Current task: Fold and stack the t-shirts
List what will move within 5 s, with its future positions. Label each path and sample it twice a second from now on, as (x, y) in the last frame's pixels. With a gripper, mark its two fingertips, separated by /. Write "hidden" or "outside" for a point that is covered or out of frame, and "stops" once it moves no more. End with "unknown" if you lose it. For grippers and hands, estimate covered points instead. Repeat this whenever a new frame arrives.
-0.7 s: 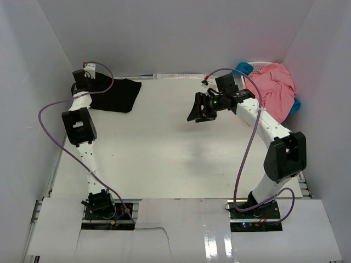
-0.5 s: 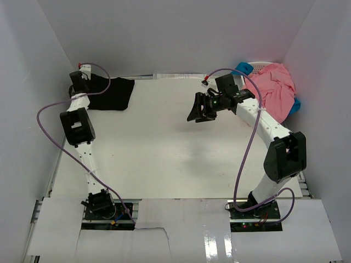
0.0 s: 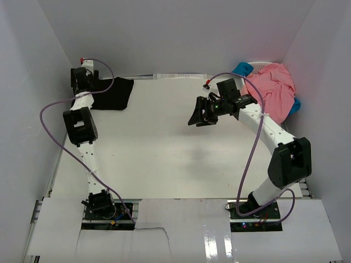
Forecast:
pink t-shirt: (270, 92) (270, 92) (270, 92) (270, 92) (267, 96) (265, 100) (264, 100) (264, 100) (264, 99) (263, 97) (219, 137)
robot's left gripper: (77, 79)/(92, 80) (87, 51)/(108, 50) (97, 79)/(117, 80) (109, 92)/(124, 85) (107, 82)/(121, 73) (109, 88)/(124, 84) (119, 97)/(134, 96) (122, 102)/(137, 100) (124, 103)/(138, 101) stops
robot's right gripper: (188, 124)/(196, 125) (194, 115)/(203, 115) (198, 113)/(210, 109) (209, 101)/(226, 99) (233, 88)/(253, 91) (254, 95)/(273, 102) (264, 86)/(276, 92) (262, 91)/(274, 97) (268, 97)/(271, 98) (263, 78)/(263, 78) (230, 94)/(231, 94)

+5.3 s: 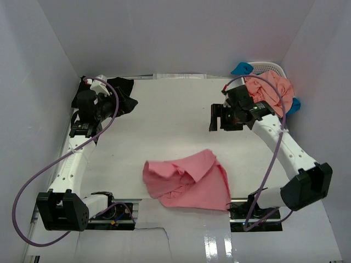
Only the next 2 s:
robot's left gripper: (123, 105)/(137, 101) (124, 109)/(138, 104) (126, 113)/(139, 108) stops
robot's right gripper: (210, 129)/(226, 129) (193, 156)/(207, 150) (190, 166)/(205, 161) (190, 174)/(205, 168) (188, 174)/(204, 168)

